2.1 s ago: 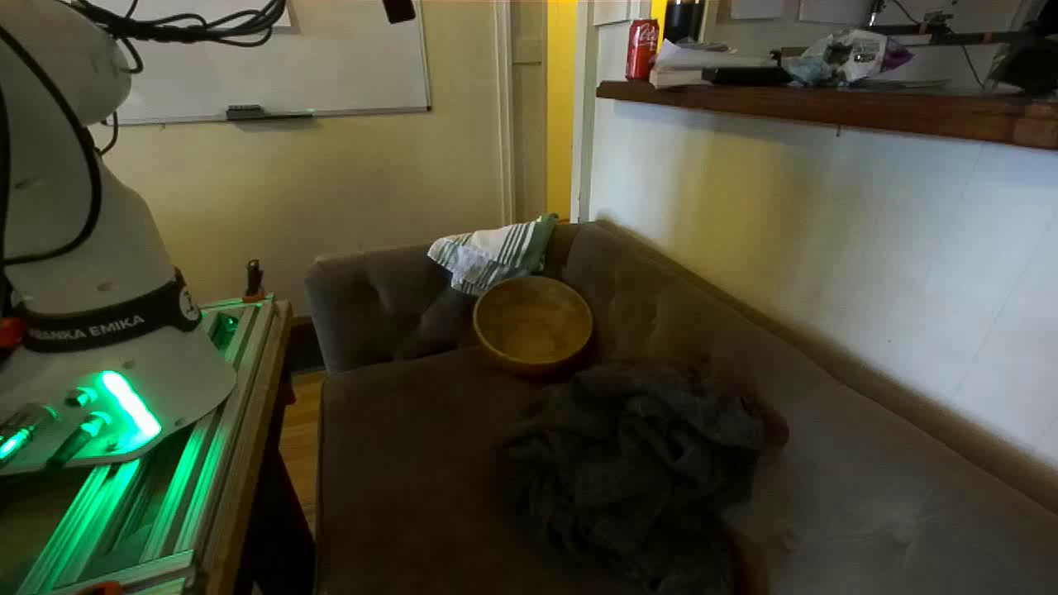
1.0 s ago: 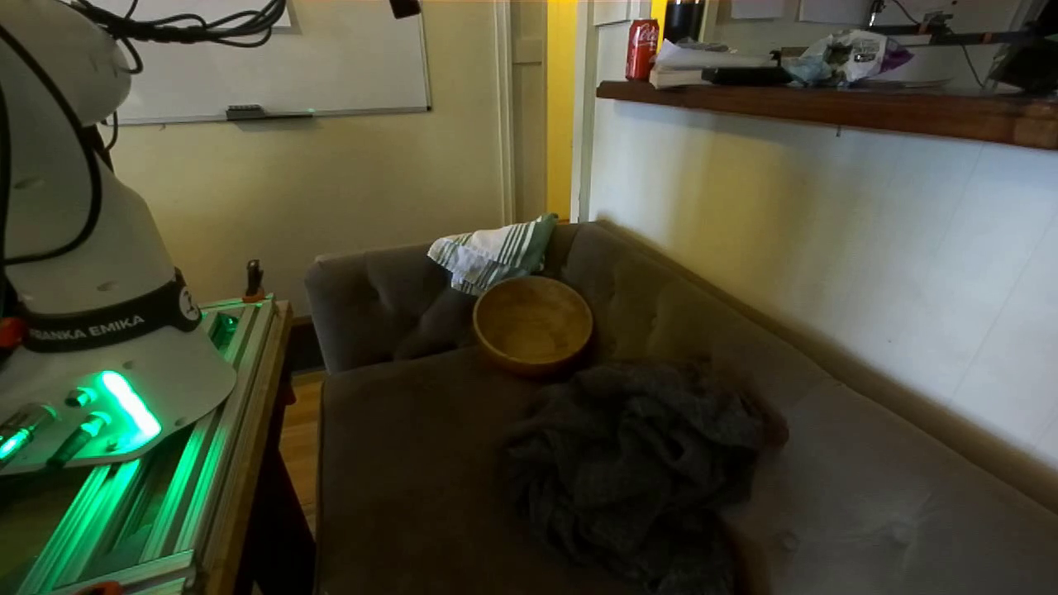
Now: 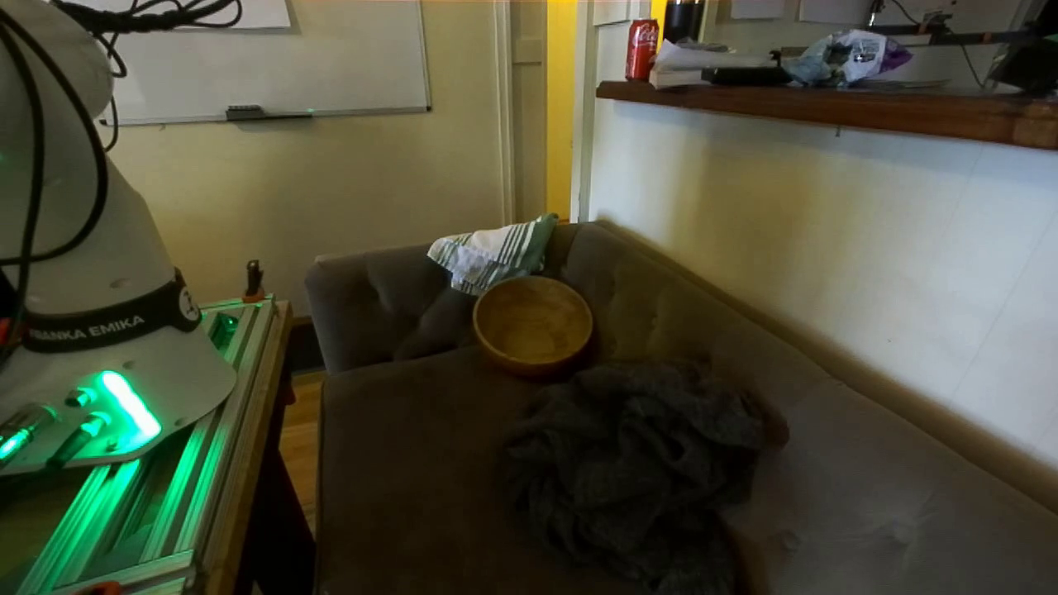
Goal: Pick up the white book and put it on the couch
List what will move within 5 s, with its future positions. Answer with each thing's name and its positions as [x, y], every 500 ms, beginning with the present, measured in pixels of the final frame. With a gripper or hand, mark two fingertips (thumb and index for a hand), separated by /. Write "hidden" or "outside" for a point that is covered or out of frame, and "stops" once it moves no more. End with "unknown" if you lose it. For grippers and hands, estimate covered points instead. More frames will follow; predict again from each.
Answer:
gripper: outside outside outside outside outside outside outside outside outside/[592, 20] outside/[604, 34] outside/[604, 33]

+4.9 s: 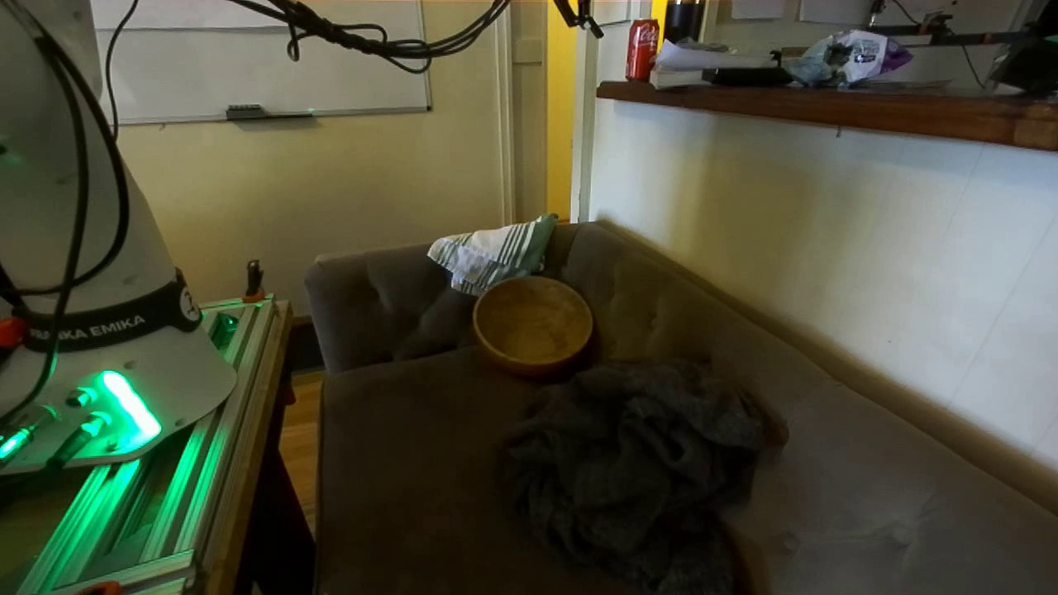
human hand: outside outside outside outside outside [141, 8]/[170, 25] [133, 22]/[165, 40] [140, 3]/[168, 14] [171, 33]/[200, 45] [187, 47]/[219, 63] [169, 36]/[200, 46]
gripper: outside/[604, 33] outside/[604, 33] outside/[604, 33] outside/[606, 20] outside/[616, 29] outside/[621, 36] [643, 32]/[614, 70] [642, 43]/[612, 80] [644, 18]/[615, 58] [655, 35]/[625, 73] [664, 41]/[634, 79]

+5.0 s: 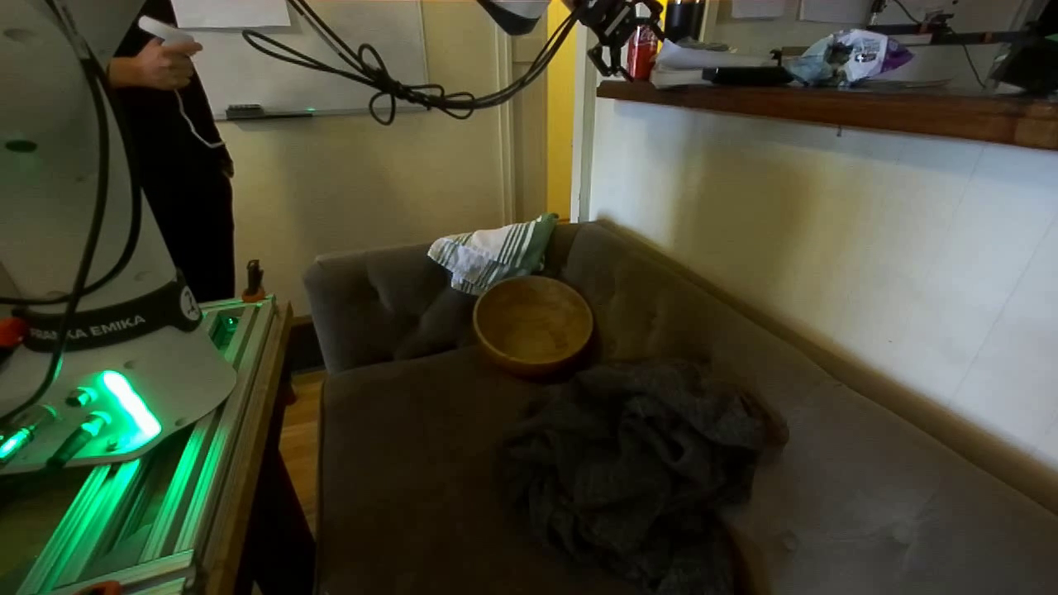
white book: [711, 63] [711, 63] [711, 63] [712, 63] [715, 58] [716, 43] [698, 41] [681, 40] [651, 88] [611, 245] [587, 374]
human hand: [169, 36]/[200, 46] [187, 57]/[219, 71] [187, 64]/[217, 81] [162, 51]/[189, 70] [137, 33]/[157, 43] outside outside outside outside outside outside
gripper: [664, 41]/[634, 79] [673, 42]/[642, 81] [679, 61]/[647, 98] [688, 67]/[663, 97] [693, 65]/[679, 81] [704, 25]/[694, 37] outside outside/[652, 8] [636, 63]/[626, 77] [584, 127]/[575, 138] [622, 150]/[604, 163]

